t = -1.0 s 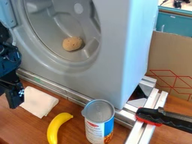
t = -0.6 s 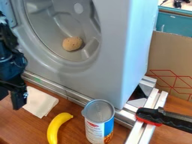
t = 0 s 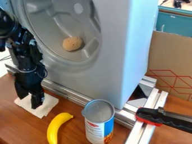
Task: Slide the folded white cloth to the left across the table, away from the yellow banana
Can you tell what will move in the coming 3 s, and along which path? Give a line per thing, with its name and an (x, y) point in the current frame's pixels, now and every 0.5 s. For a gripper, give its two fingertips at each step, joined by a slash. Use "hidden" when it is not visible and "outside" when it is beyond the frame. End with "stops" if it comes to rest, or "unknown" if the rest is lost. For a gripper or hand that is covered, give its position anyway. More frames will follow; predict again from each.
folded white cloth: (36, 102) (36, 102) (35, 104) (29, 108) (18, 111) (13, 117) (12, 120)
black robot gripper: (35, 108)/(22, 98) (33, 102)/(20, 95) (34, 106)/(21, 100) (28, 111)/(14, 104) (17, 115)/(3, 108) (12, 120)/(0, 112) (11, 123)/(0, 115)

